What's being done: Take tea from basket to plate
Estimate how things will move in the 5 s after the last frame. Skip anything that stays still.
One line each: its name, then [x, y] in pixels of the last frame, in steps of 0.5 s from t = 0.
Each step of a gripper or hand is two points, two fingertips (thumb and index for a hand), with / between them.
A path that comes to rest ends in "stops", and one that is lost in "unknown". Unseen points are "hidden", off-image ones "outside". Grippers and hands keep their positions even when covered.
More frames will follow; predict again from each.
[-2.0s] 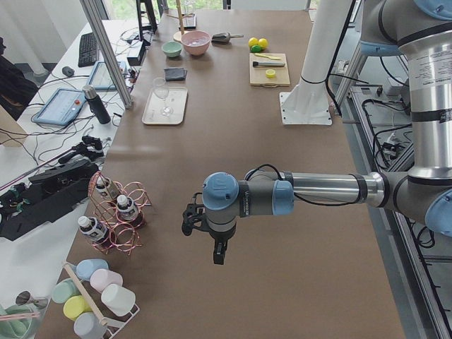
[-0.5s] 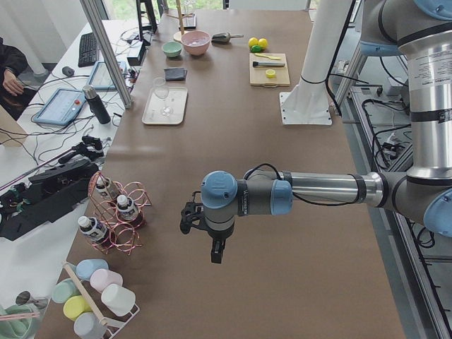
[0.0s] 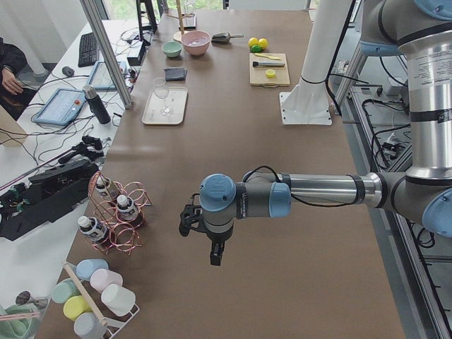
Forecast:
copper wire basket: [119, 214] [119, 214] [119, 214] [119, 214] [119, 214] [119, 214] [119, 214] [119, 214] [119, 214] [119, 211] [132, 193]
tea bottle: [108, 189] [108, 189] [108, 189] [108, 189] [108, 189] [108, 189] [108, 189] [108, 189] [108, 189] [108, 187] [121, 172]
tea bottle: [131, 212] [131, 212] [131, 212] [131, 212] [131, 212] [131, 212] [131, 212] [131, 212] [131, 212] [131, 207] [143, 188]
tea bottle: [97, 232] [97, 232] [97, 232] [97, 232] [97, 232] [97, 232] [97, 232] [97, 232] [97, 232] [97, 228] [112, 209]
person's hand: [20, 84]/[21, 92] [19, 83]/[21, 91] [18, 82]/[20, 90] [17, 80]/[20, 88] [17, 76]/[20, 85] [17, 73]/[20, 81] [14, 72]/[17, 80] [10, 73]/[12, 79] [6, 73]/[7, 79] outside outside
robot's left gripper: [215, 263]/[221, 236] [194, 268]/[201, 241] [174, 249]/[178, 223] [161, 227]/[159, 201] [142, 204]/[126, 183] [120, 194]/[94, 180] [105, 180]/[77, 170] [104, 184]/[78, 175] [101, 187]/[83, 181] [95, 178]/[88, 176] [112, 139]/[106, 137]
robot's right gripper: [231, 11]/[231, 5] [231, 10]/[231, 4] [231, 10]/[231, 4] [231, 10]/[231, 4] [232, 10]/[233, 3] [231, 8]/[232, 2] [230, 8]/[231, 2] [226, 11]/[224, 5] [223, 22]/[217, 18] [225, 35]/[213, 34] [231, 44]/[216, 45]

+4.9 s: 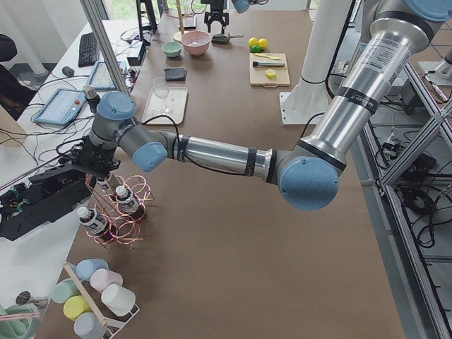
copper wire basket: [119, 208] [180, 139] [202, 123] [221, 112] [235, 102] [234, 96] [233, 87] [232, 92] [232, 96] stops
tea bottle: [109, 185] [167, 124] [189, 110] [207, 100] [222, 92] [223, 86] [222, 75] [223, 80] [223, 84] stops
tea bottle: [131, 203] [188, 136] [210, 120] [228, 108] [242, 97] [243, 92] [240, 84] [240, 88] [240, 91] stops
tea bottle: [97, 224] [167, 155] [192, 138] [213, 126] [230, 114] [230, 105] [226, 98] [227, 101] [228, 104] stops
robot's left gripper: [103, 150]/[96, 148] [165, 102]/[159, 101] [210, 79]/[205, 78] [225, 75]/[220, 75] [229, 69]/[225, 68] [234, 57]/[230, 57] [234, 55]/[229, 55] [232, 61]/[228, 60] stops
robot's right gripper: [229, 42]/[215, 42] [235, 51]/[219, 51] [235, 63]/[220, 61] [235, 70]/[219, 68] [232, 67]/[217, 64] [231, 63]/[216, 60] [231, 63]/[216, 60] [233, 65]/[218, 62] [234, 67]/[219, 64] [234, 70]/[219, 68] [233, 74]/[217, 71]

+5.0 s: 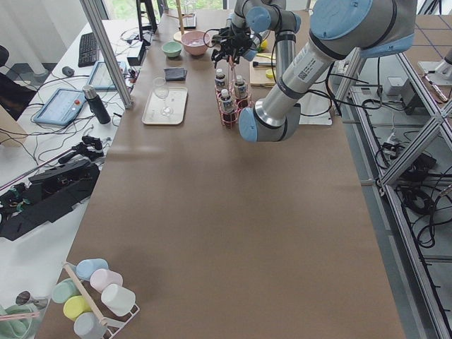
copper wire basket: [232, 97] [232, 97] [232, 97] [232, 97] [232, 97] [232, 98] [232, 98] [222, 93] [212, 99] [192, 121] [165, 151]
tea bottle: [221, 85] [221, 85] [221, 85] [221, 84] [220, 84] [213, 72] [202, 55] [179, 44] [159, 50] [155, 61] [160, 70]
tea bottle: [241, 92] [241, 92] [241, 92] [241, 92] [241, 92] [241, 92] [240, 92] [230, 90] [220, 96] [200, 117] [173, 147]
tea bottle: [227, 107] [227, 107] [227, 107] [228, 107] [228, 107] [228, 107] [227, 108] [215, 106] [202, 114] [179, 138] [148, 168]
robot's left gripper: [232, 64]/[228, 64] [232, 65]/[228, 64] [232, 65]/[228, 65] [232, 66]/[228, 66] [232, 66]/[228, 66] [232, 66]/[228, 66] [231, 66]/[226, 65] [222, 61]/[217, 61] [203, 66]/[198, 65] [170, 102]/[164, 101] [118, 140]/[112, 139]
robot's right gripper: [232, 74]/[217, 72] [227, 77]/[213, 75] [223, 78]/[215, 77] [222, 78]/[216, 77] [223, 75]/[217, 74] [219, 60]/[213, 60] [198, 33]/[192, 32] [167, 25]/[163, 23] [149, 39]/[145, 36] [147, 54]/[144, 50] [155, 65]/[153, 62]

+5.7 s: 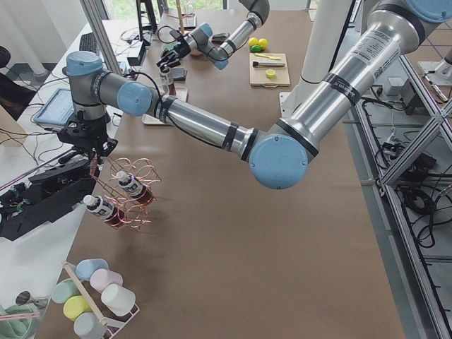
copper wire basket: [126, 193] [122, 199] [119, 205] stops
tea bottle: [135, 188] [131, 195] [126, 202] stops
tea bottle: [105, 211] [102, 217] [99, 222] stops
person's hand: outside outside outside outside outside outside outside outside [3, 55]/[1, 59] [3, 60]/[1, 64] [2, 65]/[1, 70]
robot's left gripper: [100, 164]/[93, 162] [106, 173]/[97, 171] [117, 176]/[91, 169] [130, 173]/[104, 163] [161, 200]/[148, 180] [186, 208]/[183, 185] [221, 232]/[221, 207] [246, 247]/[245, 221] [250, 245]/[248, 220] [244, 244]/[241, 219] [241, 244]/[240, 219]
robot's right gripper: [164, 71]/[161, 68] [167, 71]/[164, 68] [174, 70]/[166, 63] [167, 51]/[158, 43] [176, 39]/[165, 34] [194, 39]/[185, 38] [217, 28]/[211, 26] [231, 18]/[228, 15] [233, 14]/[231, 10] stops

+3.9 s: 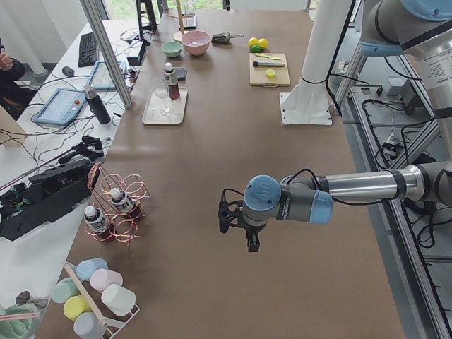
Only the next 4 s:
person's hand: [4, 54]/[1, 59] [3, 59]/[1, 64] [2, 64]/[1, 69] [2, 67]/[1, 72] stops
robot's left gripper: [250, 245]/[248, 220] [244, 244]/[242, 218] [241, 243]/[240, 218] [239, 246]/[240, 222] [238, 245]/[239, 220] stops

